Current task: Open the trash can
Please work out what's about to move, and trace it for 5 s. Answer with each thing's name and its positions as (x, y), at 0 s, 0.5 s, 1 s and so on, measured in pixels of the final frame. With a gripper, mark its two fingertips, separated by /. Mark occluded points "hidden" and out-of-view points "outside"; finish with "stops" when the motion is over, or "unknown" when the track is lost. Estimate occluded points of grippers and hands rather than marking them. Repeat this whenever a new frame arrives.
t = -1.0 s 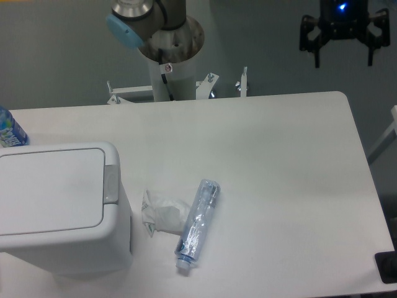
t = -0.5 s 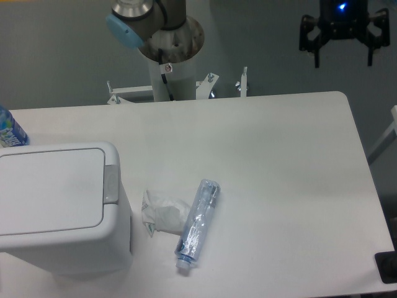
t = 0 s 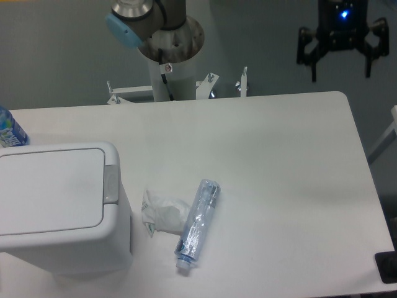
white trash can lid: (50, 191) (50, 191) (50, 191) (50, 191) (50, 191) (50, 191) (50, 191) (50, 191) (50, 191) (41, 190) (14, 186)
gripper: (364, 72)/(314, 76) (335, 126)/(286, 137) (266, 157)/(219, 165) (216, 170)/(169, 175) (193, 180)/(147, 182) (182, 181)/(134, 183) (168, 184)/(120, 185) (164, 185)/(117, 184) stops

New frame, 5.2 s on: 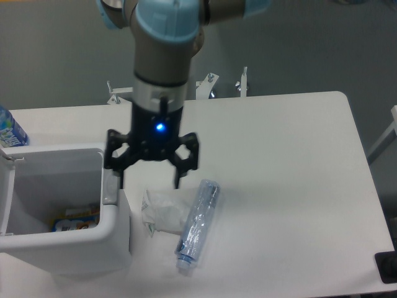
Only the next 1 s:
gripper: (168, 187)/(117, 186) (264, 148)/(212, 161) (314, 112)/(263, 113)

